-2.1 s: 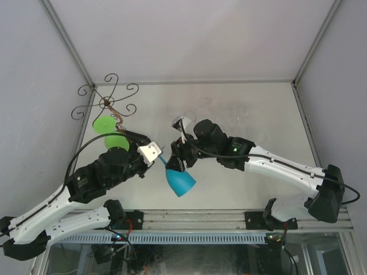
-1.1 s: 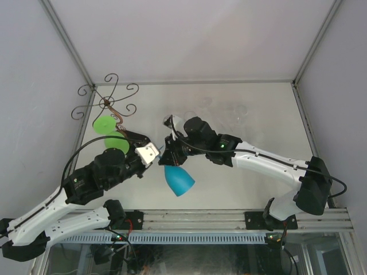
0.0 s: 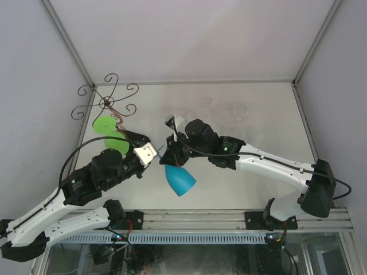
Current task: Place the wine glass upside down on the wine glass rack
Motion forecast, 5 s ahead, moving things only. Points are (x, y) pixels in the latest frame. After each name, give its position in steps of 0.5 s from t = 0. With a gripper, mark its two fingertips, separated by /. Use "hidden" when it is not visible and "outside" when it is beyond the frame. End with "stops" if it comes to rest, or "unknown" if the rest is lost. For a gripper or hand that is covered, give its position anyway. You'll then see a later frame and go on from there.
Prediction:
blue wine glass: (177, 175) (176, 168) (177, 163) (169, 152) (162, 139) (155, 124) (149, 117) (145, 116) (141, 116) (137, 116) (134, 117)
robot's left gripper: (154, 154)/(155, 154) (149, 150)/(154, 155) (131, 149)/(138, 155) (112, 157)/(119, 160) (109, 158)/(115, 160) stops
robot's right gripper: (162, 160)/(162, 159) (162, 151)/(163, 151) (166, 146)/(166, 146) (162, 140)/(162, 140) (152, 126)/(152, 125) (151, 112)/(152, 112) (143, 105)/(144, 104) (140, 107)/(141, 106) (134, 106)/(134, 106) (128, 110)/(129, 109) (126, 112)/(127, 111)

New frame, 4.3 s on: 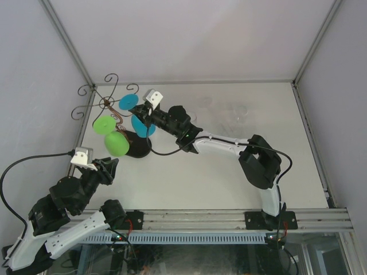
blue wine glass: (138, 116) (135, 117) (132, 118) (131, 120) (134, 123) (136, 122) (137, 119) (137, 117) (136, 118) stops
robot's left gripper: (111, 158)/(117, 158) (110, 158)/(116, 158) (110, 158)/(116, 158) (110, 158)/(116, 158) (110, 158)/(116, 158) (110, 157)/(116, 158) (110, 157)/(116, 158) (110, 157)/(116, 158) (109, 157)/(116, 158) (107, 157)/(115, 158) (84, 151)/(92, 151)
robot's right gripper: (130, 109)/(131, 108) (127, 112)/(127, 111) (124, 112)/(125, 111) (125, 114)/(126, 113) (128, 116)/(128, 115) (133, 115)/(133, 115) (135, 112)/(136, 111) (131, 108)/(132, 107) (130, 112)/(134, 107) (137, 123)/(144, 113) (152, 148)/(159, 137)

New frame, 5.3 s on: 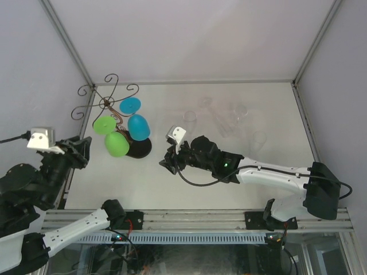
blue wine glass: (135, 120) (135, 120) (135, 119) (135, 119) (135, 120) (135, 120) (135, 120) (135, 122) (136, 125) (137, 128) (139, 129)
green wine glass: (112, 136) (112, 136) (112, 136) (112, 136) (112, 136) (112, 136) (112, 136) (111, 135) (110, 134) (109, 133) (112, 124)
wire wine glass rack: (118, 120) (118, 120) (118, 120) (118, 120) (118, 120) (118, 120) (118, 120) (119, 120) (122, 119) (125, 119) (132, 116)
robot's left gripper: (79, 136)/(89, 137) (98, 115)/(114, 117) (92, 112)/(112, 113) (87, 110)/(108, 107) (91, 104)/(109, 101) (96, 92)/(109, 89) (102, 99)/(111, 96) (104, 97)/(106, 97) (109, 97)/(109, 97) (120, 96)/(120, 96) (130, 93)/(130, 93)
robot's right gripper: (160, 163)/(167, 151) (177, 171)/(189, 156) (199, 168)/(217, 154) (207, 160)/(226, 149) (206, 163)/(224, 152) (204, 166)/(221, 155) (202, 168)/(220, 156) (202, 169)/(219, 156) (201, 171)/(217, 158) stops

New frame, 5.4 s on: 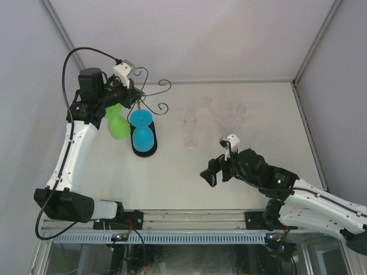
blue wine glass: (142, 131) (144, 131) (143, 131) (133, 132) (132, 130) (132, 128) (132, 127) stops
green wine glass: (116, 121) (120, 120) (117, 123) (110, 122) (109, 120) (109, 119) stops
robot's left gripper: (142, 94)/(142, 94) (147, 94)/(147, 94) (139, 93)/(141, 95) (131, 92)/(135, 95) (129, 90)/(135, 93) (113, 78)/(122, 82) (92, 122)/(104, 124) (100, 151)/(111, 152) (107, 154)/(116, 156) stops
robot's right gripper: (201, 173)/(217, 161) (201, 174)/(218, 161) (201, 173)/(218, 161) (201, 173)/(218, 161) (206, 169)/(224, 158) (209, 151)/(228, 138) (187, 118)/(201, 98) (149, 88)/(155, 65) (130, 94)/(134, 73) (123, 97)/(128, 78) (124, 96)/(129, 80)

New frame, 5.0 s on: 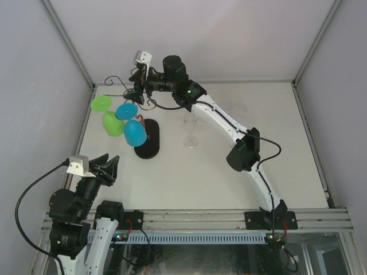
green wine glass: (109, 116) (109, 116) (109, 116) (110, 115) (112, 112) (114, 109) (117, 106) (120, 104) stops
wire wine glass rack: (137, 116) (137, 116) (137, 116) (139, 116) (141, 116) (144, 116) (146, 116) stops
robot's right gripper: (124, 96)/(129, 81) (125, 93)/(128, 86) (125, 92)/(126, 89) (127, 92)/(128, 89) (131, 92)/(132, 89) (133, 92)/(136, 89) (139, 91)/(141, 89) (141, 91)/(143, 88) (139, 92)/(141, 90) (138, 93)/(144, 86) (136, 77)/(149, 64)

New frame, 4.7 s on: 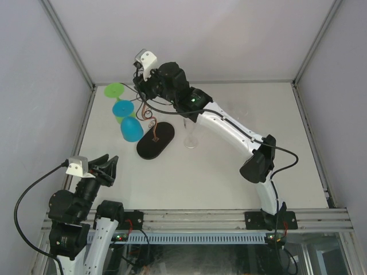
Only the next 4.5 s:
clear champagne flute: (190, 129) (190, 129) (190, 129) (190, 129) (190, 129) (190, 129) (191, 129) (192, 128) (194, 129) (200, 137)
robot's left gripper: (108, 154)/(116, 156) (108, 153)/(117, 155) (108, 152)/(118, 152) (110, 151)/(122, 151) stops
robot's right gripper: (136, 86)/(144, 78) (154, 86)/(170, 70) (197, 131)/(217, 118) (192, 147)/(211, 137) (184, 134)/(202, 125) (183, 131)/(199, 122) (180, 128)/(194, 120) (183, 125)/(192, 121) (185, 126)/(194, 121) (190, 135)/(201, 129)

